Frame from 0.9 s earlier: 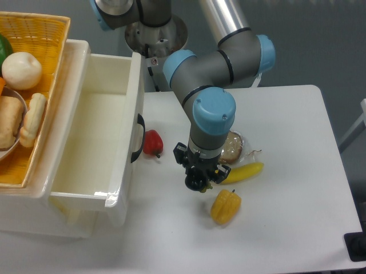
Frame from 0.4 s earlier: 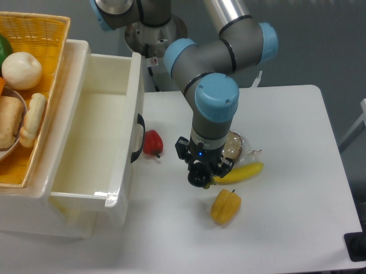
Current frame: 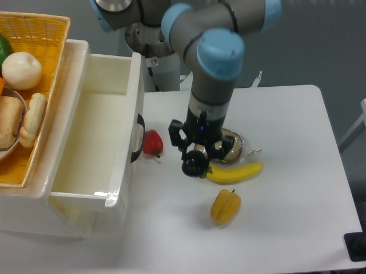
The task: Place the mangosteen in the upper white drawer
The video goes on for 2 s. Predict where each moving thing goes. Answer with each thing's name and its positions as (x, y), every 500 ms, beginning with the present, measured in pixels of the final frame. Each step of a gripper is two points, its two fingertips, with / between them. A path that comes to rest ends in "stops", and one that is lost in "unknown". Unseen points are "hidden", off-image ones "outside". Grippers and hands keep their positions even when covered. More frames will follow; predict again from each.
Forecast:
dark round mangosteen: (196, 164) (171, 140) (134, 116) (122, 126) (110, 136)
gripper: (203, 164)/(188, 159) (178, 138)/(161, 133) (143, 115)/(126, 108) (115, 111)/(96, 102) (119, 115)/(87, 100)

